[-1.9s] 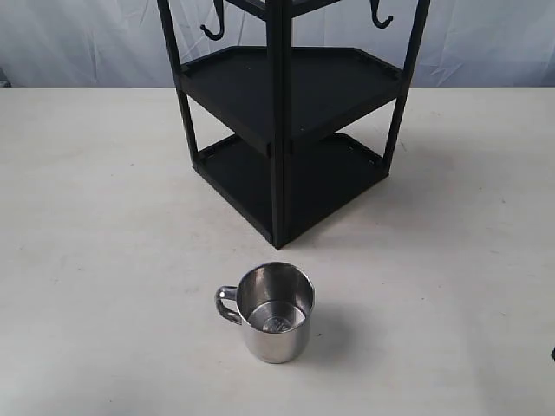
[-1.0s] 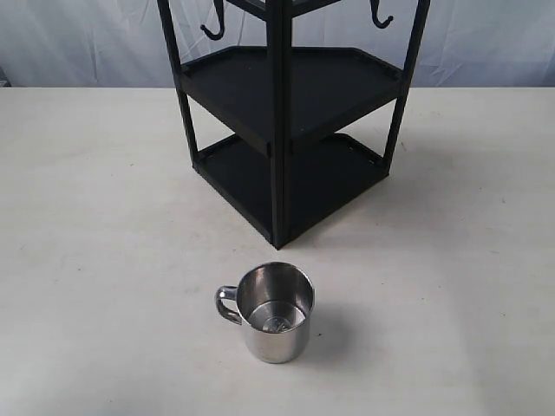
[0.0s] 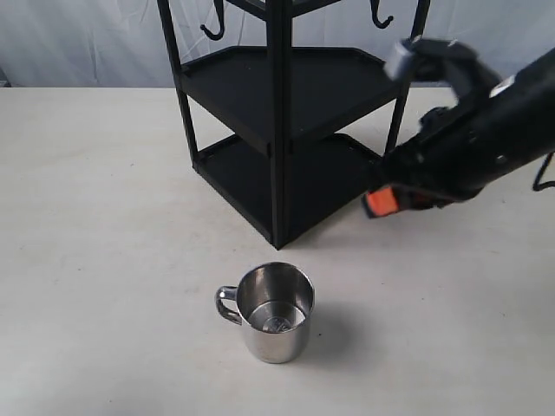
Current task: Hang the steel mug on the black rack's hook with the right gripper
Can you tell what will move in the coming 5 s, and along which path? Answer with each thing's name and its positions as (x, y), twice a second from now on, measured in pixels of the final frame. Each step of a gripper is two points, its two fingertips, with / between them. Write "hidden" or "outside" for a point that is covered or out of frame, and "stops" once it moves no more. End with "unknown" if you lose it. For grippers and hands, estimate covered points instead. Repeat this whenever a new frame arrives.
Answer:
steel mug: (272, 312) (272, 312) (272, 312) (278, 302) (379, 229) (387, 118) (221, 151) (253, 131) (417, 86) (453, 67) (451, 55)
robot's right gripper: (372, 202)/(388, 199) (308, 275)/(337, 257) (298, 297)/(327, 281) (301, 296)/(304, 294) (415, 242)/(418, 243) (396, 140)/(397, 143) (226, 179)/(228, 181) (251, 156)/(253, 158) (415, 123)/(418, 124) outside (495, 54)/(499, 55)

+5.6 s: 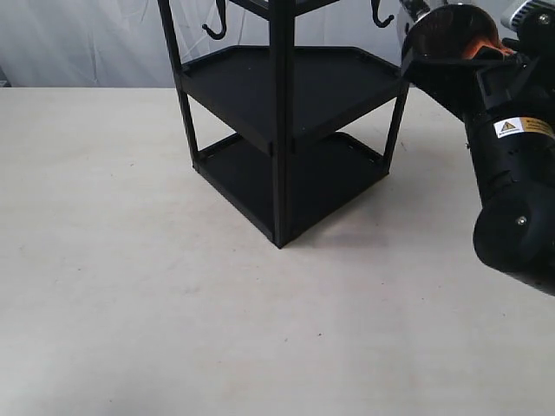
steel mug: (449, 42) (431, 55) (416, 60) (388, 77) stops
robot's right gripper: (480, 41)/(484, 42) (468, 69)/(471, 70) (452, 69)/(456, 70) (410, 67)/(452, 75) (433, 73)/(475, 83) (406, 81)/(447, 91) (389, 85)/(430, 93) (392, 84)/(435, 90) (421, 96)/(467, 102) (475, 61)/(479, 62) outside

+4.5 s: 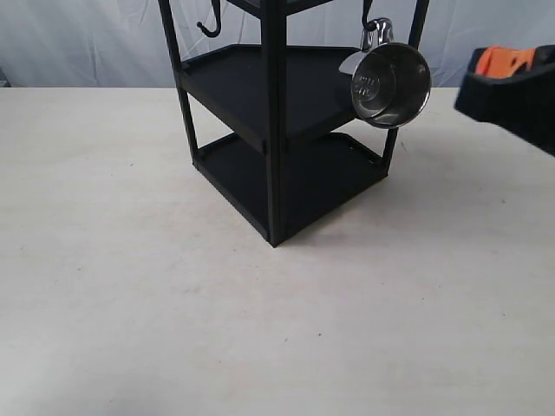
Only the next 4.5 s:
robot's right gripper: (475, 61)/(479, 62) outside outside outside outside outside outside outside outside outside

